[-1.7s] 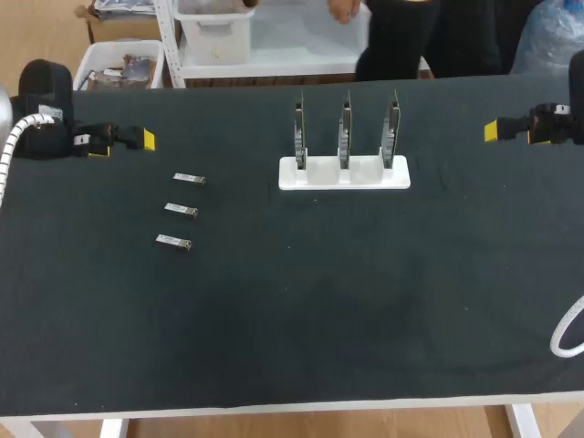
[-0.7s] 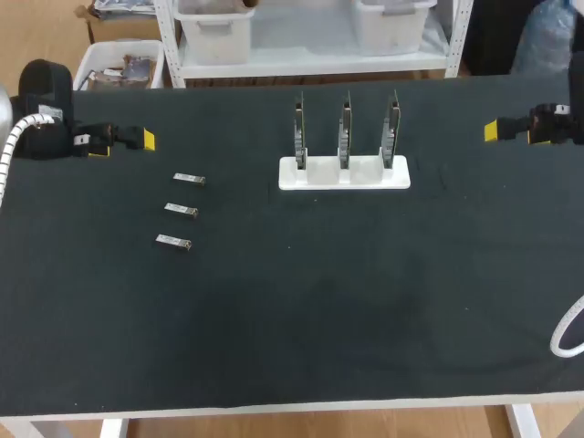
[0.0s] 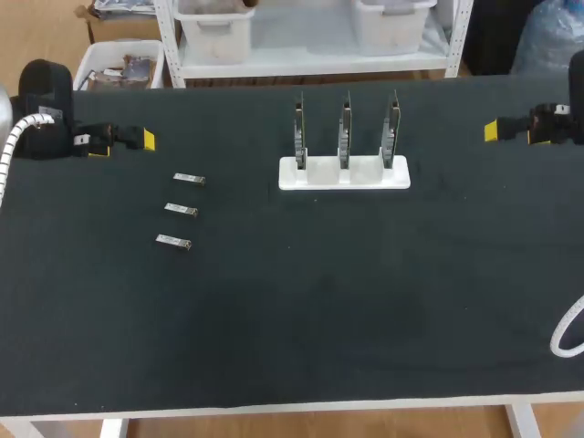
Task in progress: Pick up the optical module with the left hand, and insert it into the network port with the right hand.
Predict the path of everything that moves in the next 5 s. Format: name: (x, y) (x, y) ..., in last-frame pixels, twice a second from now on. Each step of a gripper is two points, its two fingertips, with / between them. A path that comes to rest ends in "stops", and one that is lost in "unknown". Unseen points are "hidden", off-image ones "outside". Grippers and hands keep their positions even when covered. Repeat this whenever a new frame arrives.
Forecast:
robot's left gripper: (107, 150)/(150, 145) (107, 150)/(150, 145) (98, 140)/(141, 146) (107, 110)/(139, 137) (132, 107)/(142, 147) (156, 101)/(146, 146) (167, 110)/(153, 150) (171, 130)/(157, 166) (178, 141)/(165, 176) (183, 149)/(169, 184) (187, 150)/(174, 186)

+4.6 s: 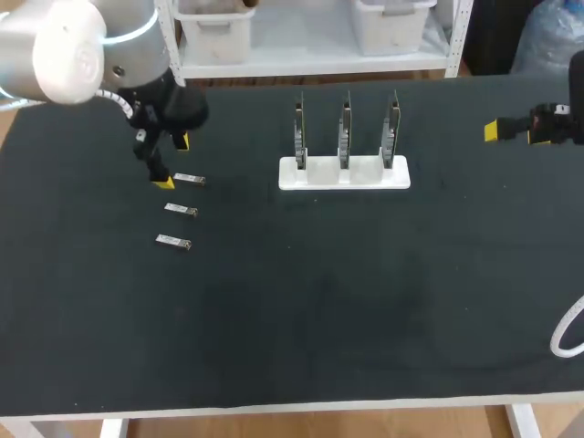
silver optical module: (190, 179) (190, 179) (190, 179) (190, 179) (190, 179) (190, 179) (190, 179) (191, 162) (193, 146) (194, 130) (194, 87)
robot's left gripper: (183, 150)/(169, 185) (187, 152)/(173, 189) (190, 155)/(176, 191) (192, 155)/(177, 190) (192, 157)/(178, 191) (189, 159)/(175, 193) (187, 161)/(173, 195) (181, 172)/(176, 185) (177, 175)/(176, 180) (182, 137)/(183, 142) (183, 78)/(185, 82)

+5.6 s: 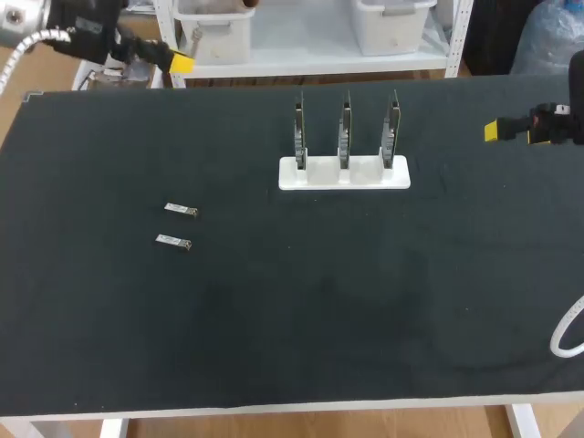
silver optical module: (195, 45) (209, 38) (231, 33) (256, 37) (281, 41) (295, 46) (297, 43) (297, 44) (296, 48) (296, 53) (299, 56)
robot's left gripper: (188, 64)/(190, 67) (208, 54)/(209, 57) (232, 51)/(233, 54) (256, 55)/(256, 58) (282, 59)/(282, 63) (297, 65)/(297, 69) (298, 61)/(298, 65) (299, 63)/(299, 66) (296, 66)/(297, 69) (298, 72)/(298, 76) (300, 75)/(301, 78)

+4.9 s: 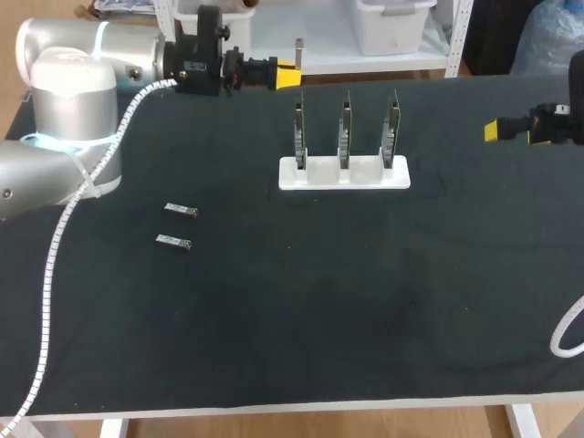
robot's right gripper: (489, 135)/(529, 139) (489, 135)/(529, 139) (489, 135)/(529, 139) (489, 135)/(529, 139) (489, 135)/(529, 139) (489, 135)/(529, 139) (480, 110)/(519, 102) (447, 75)/(478, 61) (415, 64)/(429, 50) (423, 61)/(421, 56) (401, 56)/(390, 44)

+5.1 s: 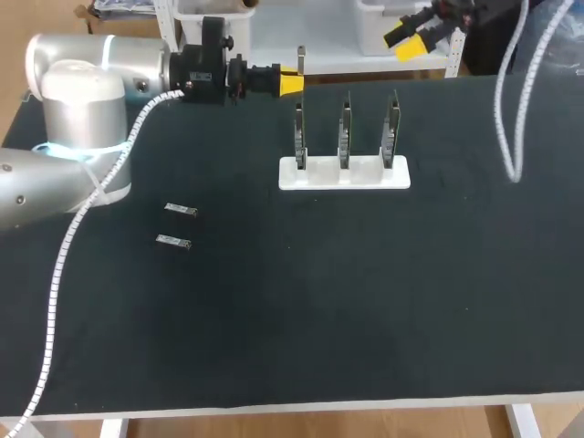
robot's right gripper: (396, 56)/(384, 43) (375, 59)/(362, 42) (353, 62)/(342, 43) (333, 62)/(324, 40) (316, 62)/(310, 38) (308, 61)/(304, 37) (299, 63)/(297, 39) (297, 65)/(295, 42) (298, 61)/(296, 47) (298, 57)/(298, 53) (299, 56)/(299, 52)

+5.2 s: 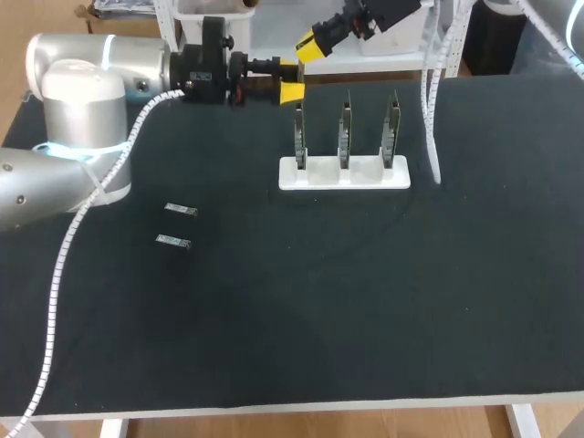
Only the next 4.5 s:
robot's left gripper: (301, 72)/(303, 89) (286, 72)/(291, 104) (266, 85)/(269, 121) (273, 93)/(278, 127) (272, 98)/(277, 130) (274, 96)/(280, 128) stops

